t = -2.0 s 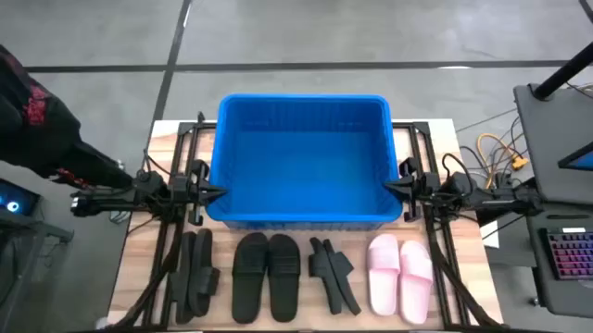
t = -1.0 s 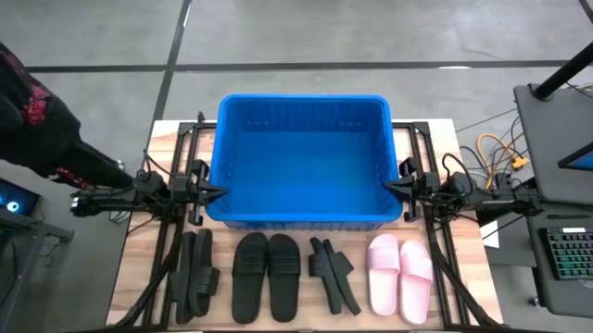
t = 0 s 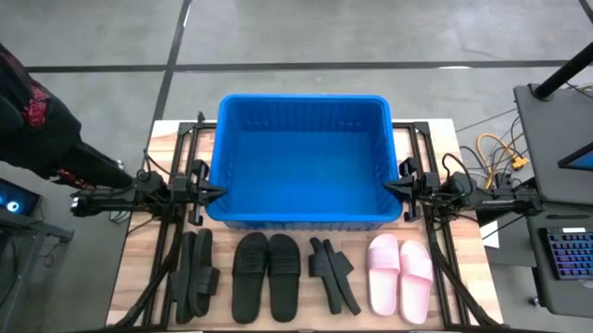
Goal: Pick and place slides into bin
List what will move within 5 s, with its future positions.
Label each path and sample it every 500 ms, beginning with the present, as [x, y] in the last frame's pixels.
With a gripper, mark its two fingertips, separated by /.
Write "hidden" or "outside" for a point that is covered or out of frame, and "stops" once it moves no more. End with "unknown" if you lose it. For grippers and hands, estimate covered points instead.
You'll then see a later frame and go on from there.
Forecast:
robot's left gripper: [229, 192]/[229, 192] [229, 192]/[229, 192] [228, 188]/[228, 188] [208, 174]/[208, 174] [188, 157]/[187, 160] [192, 139]/[185, 156] [227, 142]/[220, 158] [242, 142]/[237, 157] [260, 143]/[255, 154] [273, 148]/[270, 158] [261, 145]/[256, 156]
robot's right gripper: [383, 184]/[383, 184] [383, 184]/[383, 184] [384, 184]/[384, 184] [423, 163]/[423, 163] [432, 155]/[430, 152] [408, 160]/[401, 146] [398, 185]/[385, 171] [397, 232]/[387, 216] [410, 269]/[404, 253] [396, 282]/[394, 265] [384, 289]/[384, 273]

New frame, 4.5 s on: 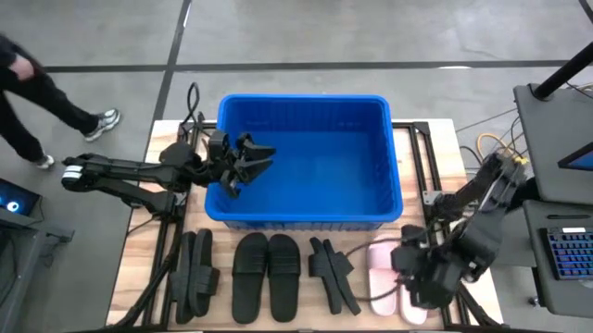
robot's left gripper: [273, 148]/[270, 158] [261, 145]/[256, 156] [253, 152]/[245, 164] [254, 154]/[246, 165] [261, 159]/[254, 170] [257, 160]/[250, 171] [254, 160]/[246, 171] stops
robot's right gripper: [396, 282]/[394, 265] [384, 289]/[384, 273] [369, 282]/[372, 267] [349, 285]/[353, 269] [330, 287]/[332, 270] [314, 289]/[314, 273] [308, 295]/[304, 281] [313, 284]/[308, 272] [313, 272]/[307, 261] [317, 273]/[311, 262] [315, 268]/[313, 265]

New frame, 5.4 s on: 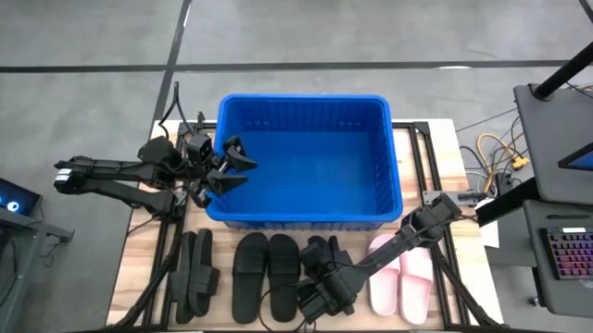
black slide: [322, 274] [318, 275] [315, 261] [312, 246] [309, 226] [307, 181] [302, 143] [302, 114] [319, 120] [335, 137] [348, 153]
robot's left gripper: [254, 163]/[245, 175] [254, 163]/[245, 175] [254, 163]/[245, 175] [254, 163]/[245, 175] [249, 161]/[240, 173] [247, 160]/[238, 172] [248, 157]/[239, 169] [243, 139]/[239, 153] [243, 133]/[240, 147] [247, 132]/[246, 145] [249, 127]/[250, 139]
robot's right gripper: [311, 268]/[311, 268] [309, 268]/[309, 268] [312, 261]/[312, 261] [304, 242]/[304, 241] [309, 201]/[309, 201] [305, 160]/[305, 159] [298, 118]/[298, 117] [295, 91]/[296, 90] [317, 92]/[317, 91] [334, 121]/[334, 121] [343, 136]/[343, 136]

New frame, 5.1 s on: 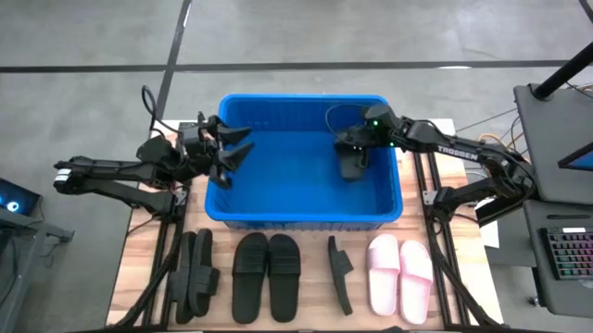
robot's right gripper: [345, 139]/[345, 139] [348, 141]/[348, 141] [349, 137]/[349, 137] [351, 144]/[351, 136] [349, 146]/[350, 137] [340, 143]/[341, 134] [343, 159]/[342, 150] [341, 154]/[340, 145] [342, 146]/[342, 143] [348, 142]/[348, 142] [354, 143]/[354, 143]

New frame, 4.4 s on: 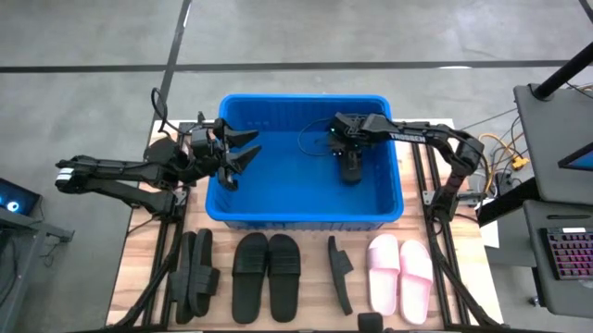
robot's left gripper: [257, 131]/[258, 143] [257, 131]/[258, 143] [257, 131]/[258, 143] [257, 131]/[258, 143] [257, 131]/[258, 143] [258, 133]/[258, 144] [267, 147]/[265, 158] [279, 161]/[277, 171] [287, 165]/[285, 175] [292, 165]/[291, 176] [293, 163]/[291, 174]
robot's right gripper: [347, 144]/[347, 144] [354, 142]/[354, 142] [356, 147]/[356, 146] [356, 151]/[356, 142] [356, 145]/[358, 134] [349, 139]/[353, 129] [352, 175]/[354, 166] [369, 237]/[368, 229] [376, 278]/[374, 270] [376, 296]/[374, 280] [357, 286]/[360, 273]

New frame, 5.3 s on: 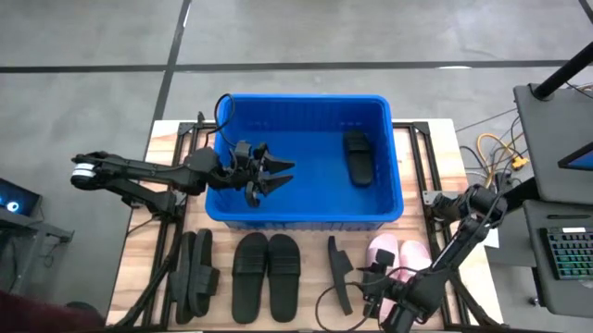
black slide: [340, 273] [343, 276] [346, 279] [354, 259] [360, 205] [357, 153] [356, 145] [359, 145] [362, 146] [366, 150] [365, 153]
robot's left gripper: [293, 163]/[291, 173] [293, 164]/[291, 174] [293, 163]/[291, 173] [293, 163]/[291, 173] [291, 162]/[289, 172] [286, 154]/[285, 165] [283, 150]/[283, 162] stops
robot's right gripper: [354, 282]/[357, 271] [348, 272]/[350, 265] [351, 269]/[351, 268] [362, 248]/[363, 248] [371, 188]/[371, 188] [363, 140]/[364, 140] [358, 127]/[358, 126] [359, 130]/[359, 129] [362, 134]/[362, 134] [360, 140]/[361, 139] [360, 147]/[361, 146]

